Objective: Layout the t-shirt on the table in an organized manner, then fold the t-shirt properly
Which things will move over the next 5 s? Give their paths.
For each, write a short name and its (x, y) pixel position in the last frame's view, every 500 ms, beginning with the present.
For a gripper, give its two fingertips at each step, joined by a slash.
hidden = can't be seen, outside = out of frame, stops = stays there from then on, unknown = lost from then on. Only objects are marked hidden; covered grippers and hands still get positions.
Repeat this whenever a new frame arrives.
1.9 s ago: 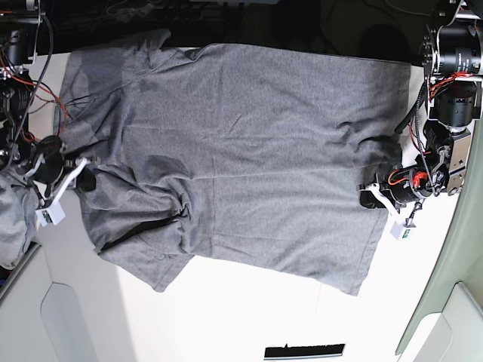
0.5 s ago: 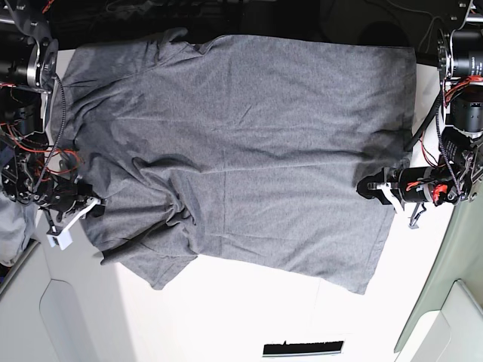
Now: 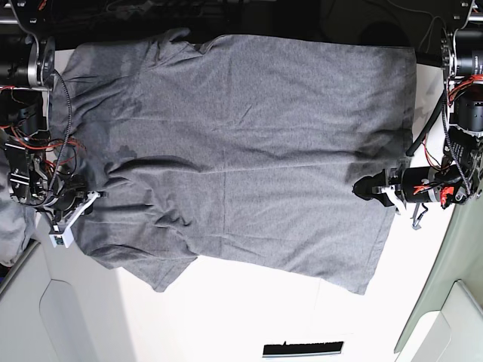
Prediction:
gray t-shirt: (237, 154) (235, 153) (233, 156) (226, 163) (215, 175) (209, 185) stops
robot's left gripper: (358, 198)/(358, 198) (365, 207)/(364, 207) (373, 163)/(372, 163) (366, 120)/(365, 120) (352, 167)/(351, 166) (347, 209)/(346, 209) (380, 198)/(370, 198) (401, 161)/(386, 159) (391, 165)/(375, 161) (381, 160)/(366, 156) (370, 155)/(369, 155)
robot's right gripper: (82, 225)/(82, 225) (67, 257)/(67, 257) (89, 178)/(89, 178) (83, 136)/(82, 136) (73, 182)/(73, 182) (75, 205)/(75, 205) (56, 203)/(56, 203) (46, 132)/(32, 130) (65, 117)/(52, 113) (90, 128)/(76, 124) (91, 126)/(90, 126)

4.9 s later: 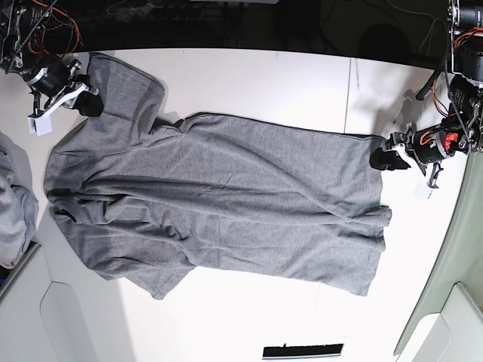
gray t-shirt: (207, 189) (210, 186) (211, 163) (211, 159) (210, 176) (213, 191) (214, 195) stops
robot's left gripper: (377, 158)/(367, 156) (384, 146)/(383, 146) (384, 120)/(383, 119) (411, 113)/(411, 112) (407, 151)/(406, 150) (407, 182)/(406, 181) (399, 182)/(387, 179) (417, 165)/(404, 170) (396, 157)/(382, 161) (407, 167)/(394, 171) (424, 161)/(406, 165)
robot's right gripper: (92, 126)/(90, 125) (86, 120)/(85, 120) (59, 90)/(58, 90) (42, 73)/(42, 73) (37, 134)/(36, 134) (64, 179)/(63, 179) (69, 190)/(56, 186) (16, 152)/(2, 139) (37, 145)/(24, 131) (63, 155)/(52, 141) (69, 164)/(57, 150)

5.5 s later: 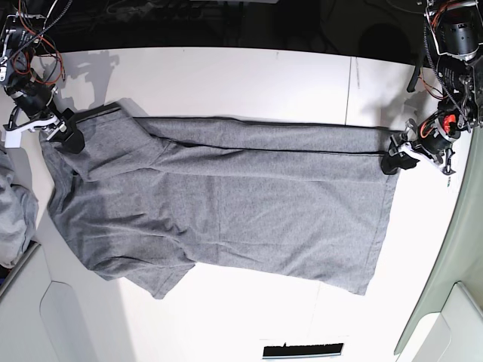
gray t-shirt: (213, 195) (216, 193) (211, 158) (209, 149) stops
robot's left gripper: (399, 172)/(381, 176) (381, 154)/(379, 154) (394, 126)/(392, 125) (393, 115)/(386, 113) (395, 148)/(384, 143) (395, 173)/(378, 165) (388, 195)/(365, 184) (407, 224)/(387, 229) (379, 231)/(357, 236) (375, 231)/(360, 235) (363, 230)/(362, 230)
robot's right gripper: (69, 163)/(58, 149) (70, 150)/(69, 149) (53, 114)/(52, 113) (53, 104)/(51, 103) (6, 125)/outside outside (37, 255)/(18, 244) (55, 229)/(38, 219) (63, 220)/(47, 210) (71, 227)/(55, 217) (64, 227)/(48, 218)

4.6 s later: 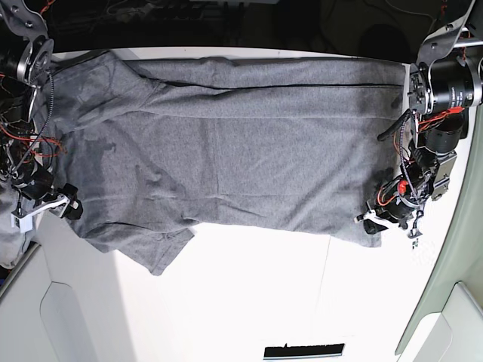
gray t-shirt: (209, 146) (209, 146) (207, 144) (201, 137) (197, 130) (195, 127) (196, 126) (197, 124) (205, 117) (211, 111) (211, 110)
robot's left gripper: (369, 231)/(360, 233) (359, 230)/(357, 230) (368, 231)/(367, 232) (381, 183)/(380, 183) (381, 171)/(380, 171) (381, 159)/(380, 158) (380, 156)/(379, 156) (383, 162)/(382, 161) (394, 158)/(393, 158) (396, 144)/(395, 143) (396, 132)/(395, 131)
robot's right gripper: (69, 229)/(52, 219) (63, 226)/(53, 220) (50, 232)/(49, 232) (32, 188)/(32, 188) (38, 199)/(22, 194) (59, 242)/(41, 236) (113, 235)/(95, 232) (97, 244)/(96, 244) (57, 206)/(56, 206) (73, 163)/(72, 163) (92, 134)/(91, 134)

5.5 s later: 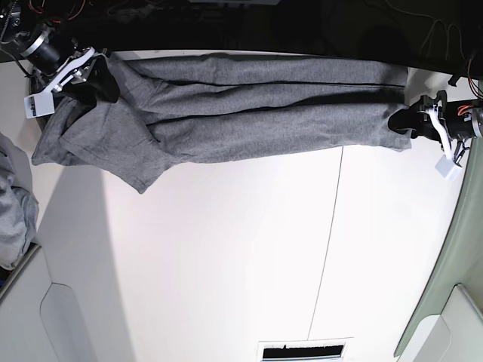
gray t-shirt: (211, 109) (208, 108) (208, 108) (208, 108) (207, 108) (206, 112) (159, 110) (159, 110) (159, 110) (152, 115) (143, 121)
robot's left gripper: (401, 136)/(391, 131) (431, 149)/(416, 146) (417, 126)/(396, 122) (402, 110)/(382, 106) (387, 98)/(385, 98) (373, 142)/(370, 140) (251, 130)/(248, 127) (223, 141)/(204, 118) (240, 154)/(221, 134) (253, 162)/(232, 143) (250, 161)/(231, 141)
robot's right gripper: (105, 117)/(89, 118) (82, 172)/(82, 172) (98, 131)/(98, 131) (98, 136)/(98, 136) (98, 138)/(98, 138) (98, 140)/(98, 140) (98, 140)/(98, 140) (89, 161)/(76, 158) (15, 158)/outside (67, 145)/(48, 138) (76, 141)/(75, 141)

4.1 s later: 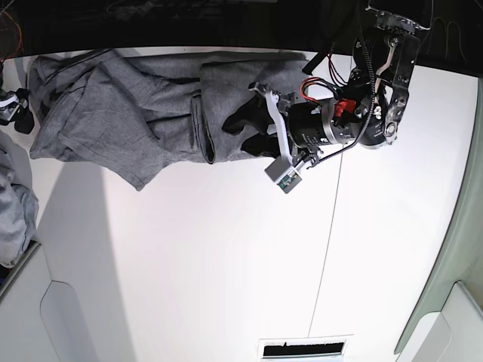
gray t-shirt: (158, 110) (150, 116) (141, 122) (141, 132) (169, 136) (184, 134) (184, 134) (183, 134) (183, 133) (183, 131) (194, 133)
robot's left gripper: (246, 158)/(226, 139) (253, 162)/(233, 143) (251, 162)/(232, 141) (290, 128)/(270, 114) (251, 102)/(232, 88) (283, 116)/(264, 107) (311, 148)/(292, 139) (311, 147)/(291, 138) (326, 155)/(309, 149) (197, 97)/(193, 92) (217, 113)/(213, 109)
robot's right gripper: (22, 148)/(3, 140) (73, 145)/(55, 138) (74, 144)/(72, 143) (33, 187)/(32, 187) (149, 180)/(146, 181) (242, 162)/(218, 175) (122, 203)/(122, 203) (141, 138)/(141, 138) (227, 130)/(226, 130) (144, 251)/(144, 251) (176, 224)/(175, 224)

